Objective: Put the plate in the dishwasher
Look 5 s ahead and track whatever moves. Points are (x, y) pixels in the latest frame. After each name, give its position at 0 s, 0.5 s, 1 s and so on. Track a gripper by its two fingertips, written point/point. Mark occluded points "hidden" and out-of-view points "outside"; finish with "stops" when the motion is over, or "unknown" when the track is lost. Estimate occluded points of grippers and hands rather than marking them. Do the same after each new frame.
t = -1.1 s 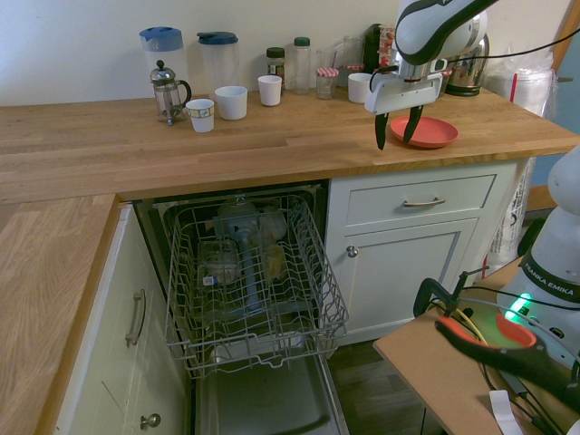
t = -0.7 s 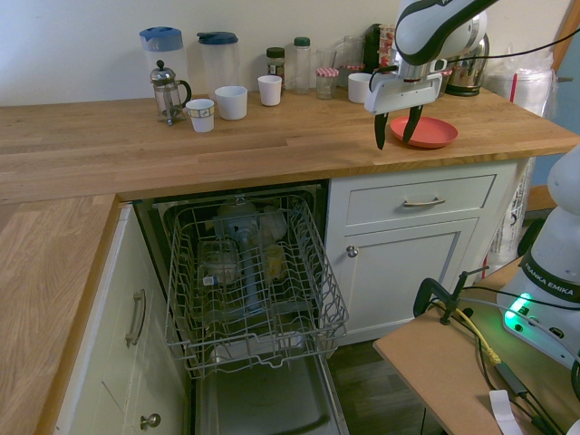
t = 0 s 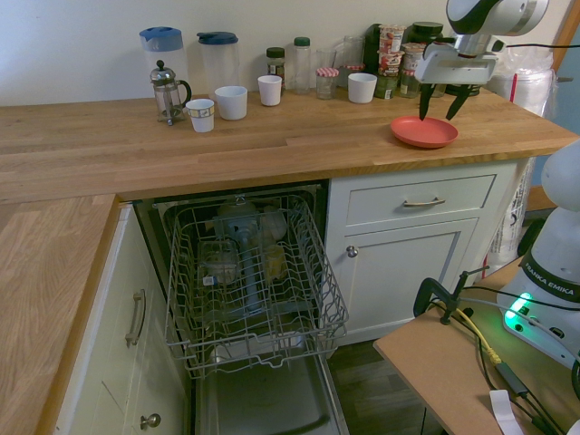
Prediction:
red plate: (424, 132) (424, 132) (424, 132) (424, 132) (424, 132) (420, 132) (417, 128) (417, 101) (382, 64) (330, 63) (292, 110)
robot gripper: (421, 121)/(448, 120) (444, 119)/(469, 124) (439, 124)/(461, 132) (435, 123)/(456, 133) (436, 127)/(454, 134) (438, 131)/(449, 133) (442, 128)/(446, 128) (444, 97)/(447, 97) (410, 48)/(414, 47) (354, 33)/(358, 30) (302, 69)/(304, 64)

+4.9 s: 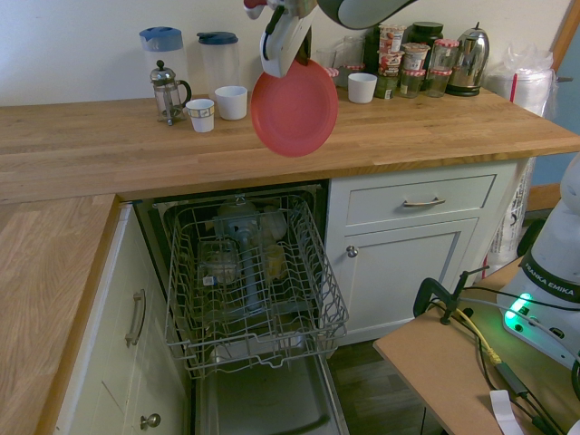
red plate: (294, 107) (283, 127) (252, 149) (232, 200) (227, 236) (228, 257) (229, 262) (231, 270) (233, 280) (231, 285) (231, 285)
robot gripper: (304, 66)/(307, 62) (283, 87)/(285, 83) (246, 118)/(247, 113) (222, 179)/(223, 174) (216, 220)/(217, 216) (216, 243)/(217, 239) (216, 249)/(217, 244) (217, 256)/(218, 251) (219, 268)/(220, 263) (219, 282)/(218, 259) (218, 288)/(217, 255)

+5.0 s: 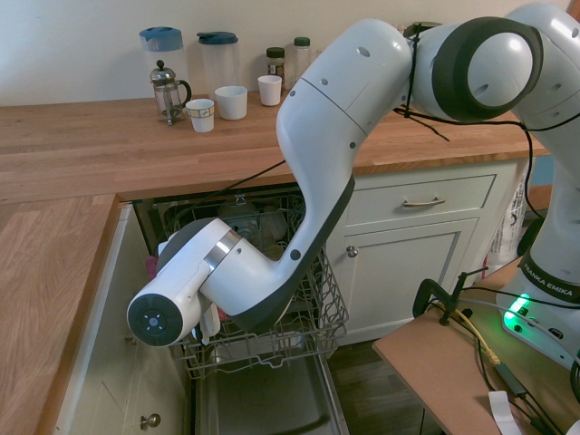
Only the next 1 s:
robot gripper: (218, 288)/(217, 255) (214, 290)/(212, 256) (201, 277)/(199, 243)

